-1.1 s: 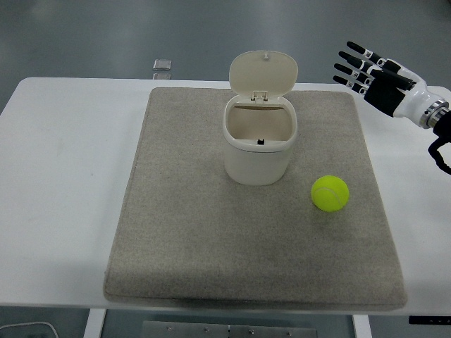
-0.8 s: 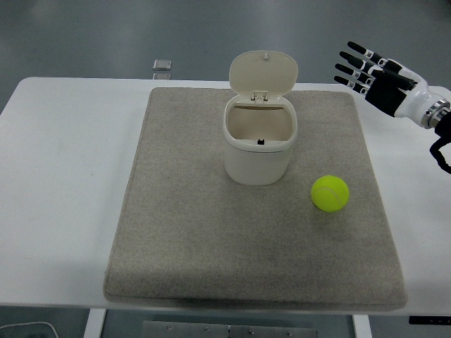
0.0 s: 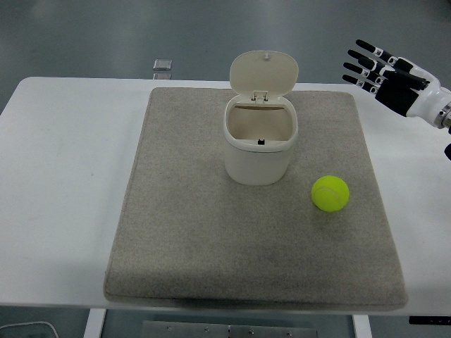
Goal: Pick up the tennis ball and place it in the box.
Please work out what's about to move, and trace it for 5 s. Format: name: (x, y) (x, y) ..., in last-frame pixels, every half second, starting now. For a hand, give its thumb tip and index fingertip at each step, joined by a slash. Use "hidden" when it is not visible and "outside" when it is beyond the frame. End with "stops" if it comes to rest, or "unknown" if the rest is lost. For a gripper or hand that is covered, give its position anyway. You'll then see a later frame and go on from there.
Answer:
yellow tennis ball: (330, 194) (330, 194) (330, 194) (330, 194) (330, 194) (330, 194) (330, 194) (330, 194) (330, 192) (333, 170) (324, 127)
black and white robot hand: (384, 73)/(357, 42) (404, 73)/(374, 39) (417, 81)/(385, 44) (417, 109)/(387, 65) (376, 137)/(359, 89) (352, 191)/(325, 144) (341, 208)/(315, 163) (332, 211)/(310, 171) (328, 210)/(308, 180) (331, 188)/(310, 159) (323, 148)/(298, 114)

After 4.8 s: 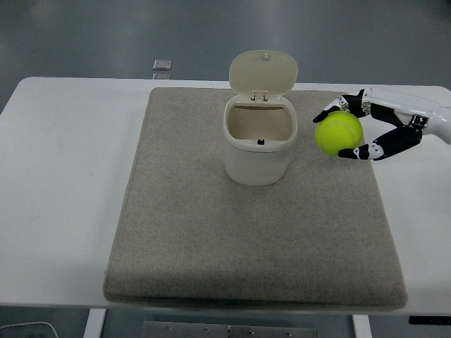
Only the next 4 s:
yellow tennis ball: (339, 134) (294, 115) (273, 106) (272, 111) (269, 137) (266, 142) stops
black and white robot hand: (339, 154)/(314, 121) (293, 136)/(268, 102) (268, 125)/(251, 92) (266, 128)/(252, 96) (269, 136)/(251, 91) (307, 125)/(284, 78) (356, 97)/(348, 66) (353, 99)/(345, 72) (350, 101)/(343, 77)

